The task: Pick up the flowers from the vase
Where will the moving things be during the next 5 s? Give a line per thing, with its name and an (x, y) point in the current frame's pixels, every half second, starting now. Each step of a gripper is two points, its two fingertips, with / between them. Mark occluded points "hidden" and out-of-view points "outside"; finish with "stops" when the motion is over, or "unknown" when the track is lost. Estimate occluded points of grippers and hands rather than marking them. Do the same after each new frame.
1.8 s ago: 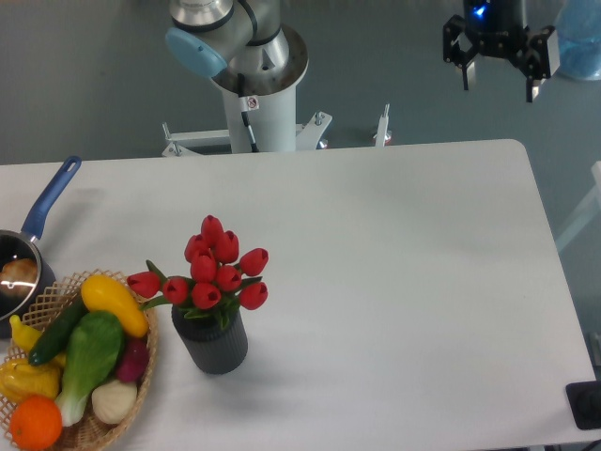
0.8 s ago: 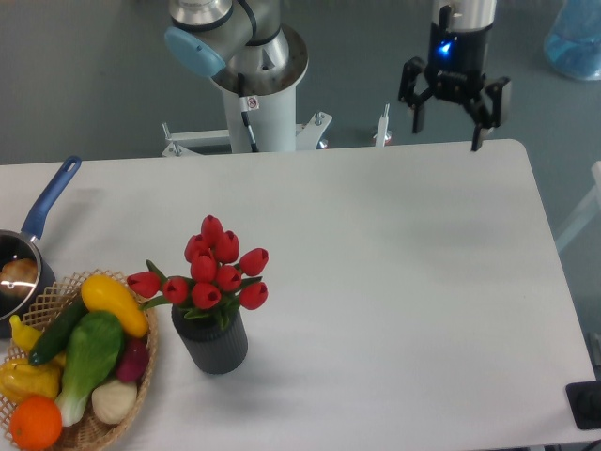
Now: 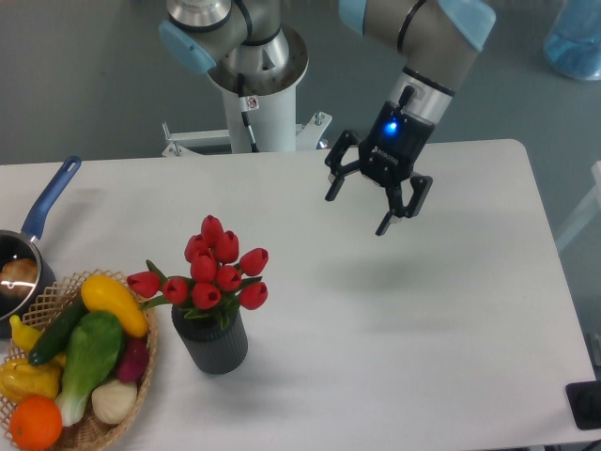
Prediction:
red tulip bouquet: (209, 285) (209, 285) (209, 285) (209, 285) (209, 285) (209, 285) (209, 285) (209, 285) (208, 285) (204, 287) (197, 288)
gripper: (381, 230)/(334, 199) (359, 239)/(314, 205) (336, 237)/(292, 202) (306, 255)/(266, 216) (294, 274)/(256, 233) (279, 296)/(243, 254) (260, 303)/(225, 260) (243, 309)/(208, 264) (228, 312)/(193, 267) (225, 315)/(190, 269) (219, 316)/(185, 268)

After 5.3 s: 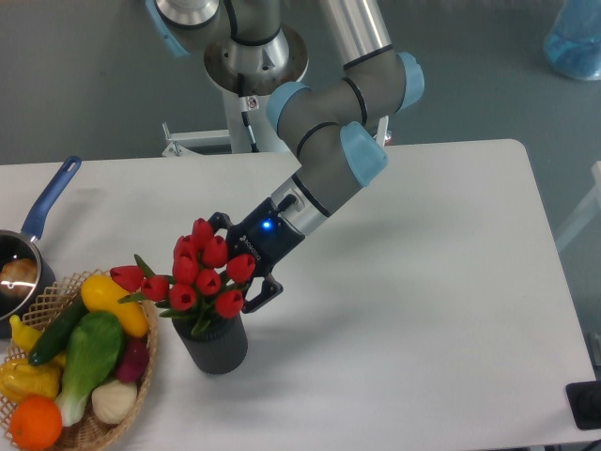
red tulip bouquet: (194, 288) (188, 290) (188, 290) (197, 286) (201, 276) (196, 264) (192, 253) (191, 240) (196, 224) (193, 205) (195, 181)
gripper: (215, 317)/(186, 277) (203, 310)/(188, 289) (201, 307)/(192, 294) (213, 307)/(204, 294) (216, 296)/(205, 284) (210, 287)/(198, 274) (206, 278)/(194, 265) (210, 266)/(197, 253) (216, 250)/(201, 238) (213, 232)/(197, 220) (202, 213)/(186, 200)

